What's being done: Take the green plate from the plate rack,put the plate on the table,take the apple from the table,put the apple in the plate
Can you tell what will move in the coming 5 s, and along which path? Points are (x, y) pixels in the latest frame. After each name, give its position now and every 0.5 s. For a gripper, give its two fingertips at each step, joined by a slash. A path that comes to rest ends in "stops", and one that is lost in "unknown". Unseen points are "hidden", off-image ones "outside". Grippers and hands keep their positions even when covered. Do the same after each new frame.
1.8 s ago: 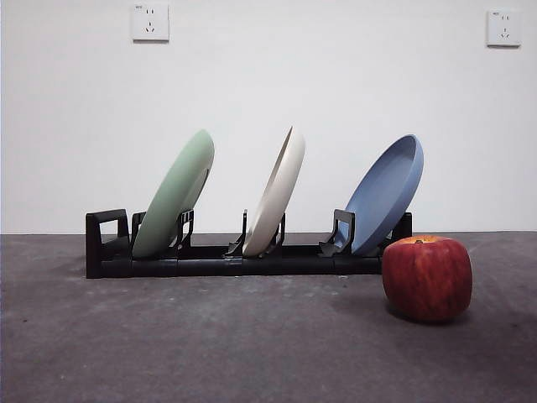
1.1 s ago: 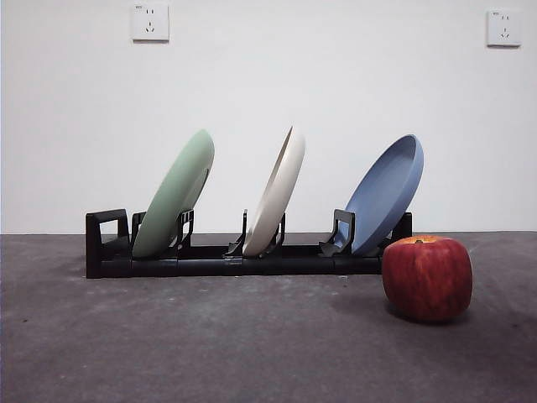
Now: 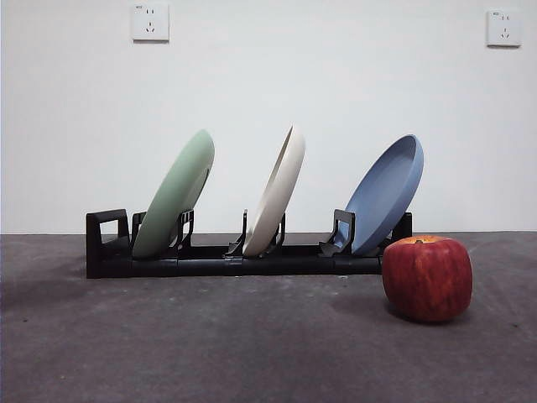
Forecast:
green plate: (175, 194) (175, 194) (175, 194) (175, 194) (175, 194) (175, 194) (175, 194) (188, 102) hidden hidden (177, 202)
left gripper: outside outside outside (143, 2)/(181, 0) (157, 70)/(198, 60) (175, 139)/(215, 123) (195, 138)/(212, 132) outside outside outside (246, 170)/(253, 174)

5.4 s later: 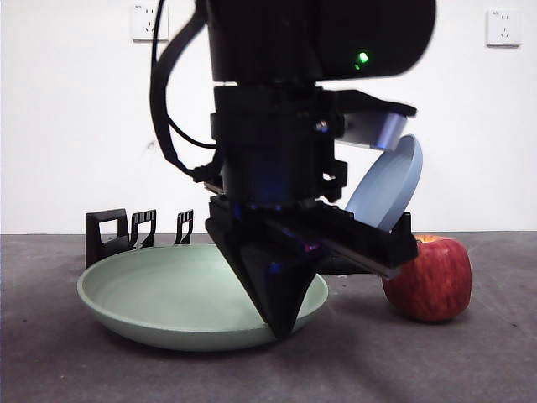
red apple: (427, 279) (427, 279) (427, 279) (427, 279) (427, 279) (427, 279) (427, 279) (413, 225) (334, 146) (231, 146) (220, 242)
left gripper: (275, 329)/(283, 338) (250, 314)/(288, 356) (270, 221)/(307, 234) outside outside outside outside outside outside outside outside
right gripper: outside outside outside outside (467, 67)/(535, 78) (409, 161)/(503, 171) (383, 247)/(476, 241) (374, 222)/(456, 204) (297, 142)/(374, 136) (191, 138)/(271, 144) (179, 241)/(262, 230)

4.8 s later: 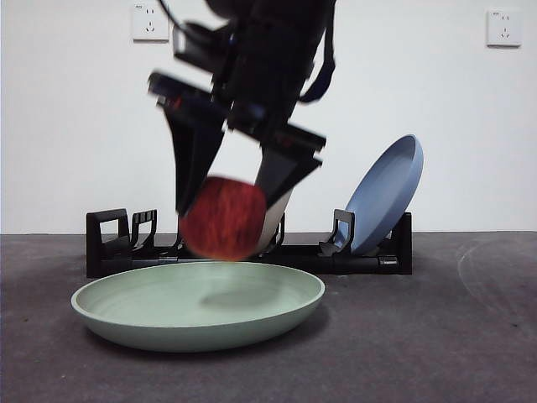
red apple: (222, 218) (218, 271) (218, 271) (210, 276) (205, 277) stops
right gripper: (181, 215)/(263, 207) (177, 271)/(261, 256) (177, 272)/(261, 257) (167, 237)/(257, 241) (165, 123)/(254, 141) (195, 0)/(282, 13) outside outside outside outside outside

